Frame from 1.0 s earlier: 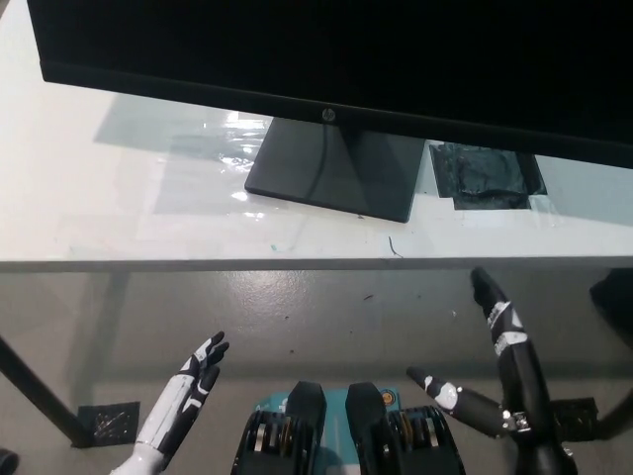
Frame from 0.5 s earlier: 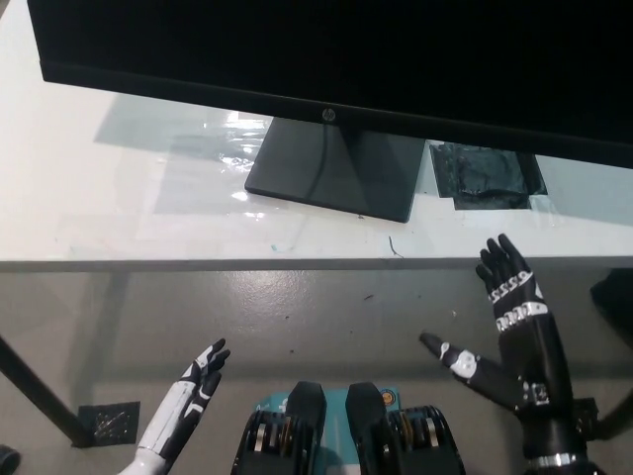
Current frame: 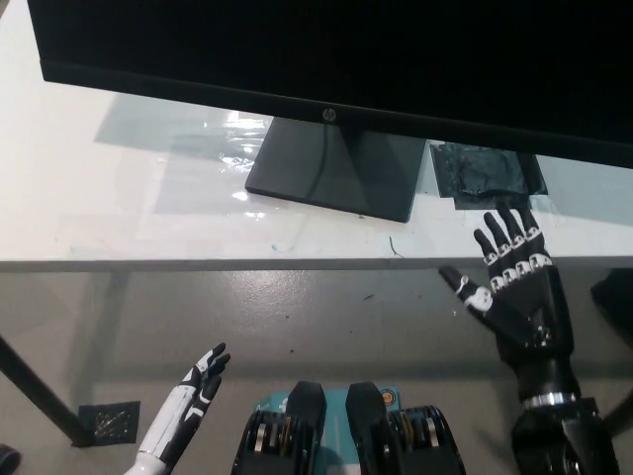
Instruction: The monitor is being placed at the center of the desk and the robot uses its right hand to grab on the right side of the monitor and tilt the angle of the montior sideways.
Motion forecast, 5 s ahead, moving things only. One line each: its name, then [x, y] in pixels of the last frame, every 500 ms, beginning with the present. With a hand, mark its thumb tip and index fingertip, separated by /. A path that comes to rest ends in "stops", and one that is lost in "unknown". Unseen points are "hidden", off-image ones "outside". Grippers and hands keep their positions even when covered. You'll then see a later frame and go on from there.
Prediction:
black HP monitor: [341, 79] [341, 79] [341, 79] [341, 79] [341, 79] [339, 79] [338, 78] [337, 76] [335, 74] [334, 70] [335, 66]
right robot hand: [442, 270]/[518, 199] [471, 209]/[521, 175] [476, 167]/[490, 157] [458, 146]/[458, 144] [452, 110]/[447, 123] [448, 103]/[442, 114] [443, 102]/[439, 111] [441, 100]/[439, 110] [441, 94]/[443, 106] [445, 84]/[452, 100] [451, 76]/[463, 96]

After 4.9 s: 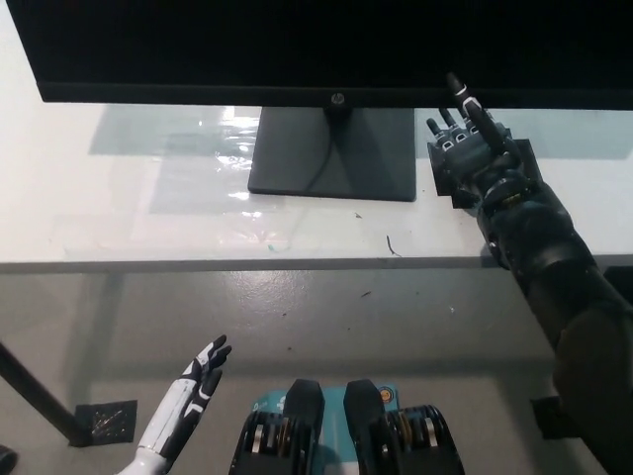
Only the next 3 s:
left robot hand: [220, 370]/[225, 336] [222, 368]/[226, 333] [222, 371]/[226, 337] [221, 377]/[226, 342] [221, 379]/[226, 344] [221, 379]/[226, 344] [219, 387]/[225, 352]
right robot hand: [451, 76]/[463, 96] [453, 74]/[465, 95] [459, 106]/[478, 115] [494, 156]/[511, 143] [525, 274]/[573, 241] [488, 384]/[557, 285] [419, 411]/[477, 321]

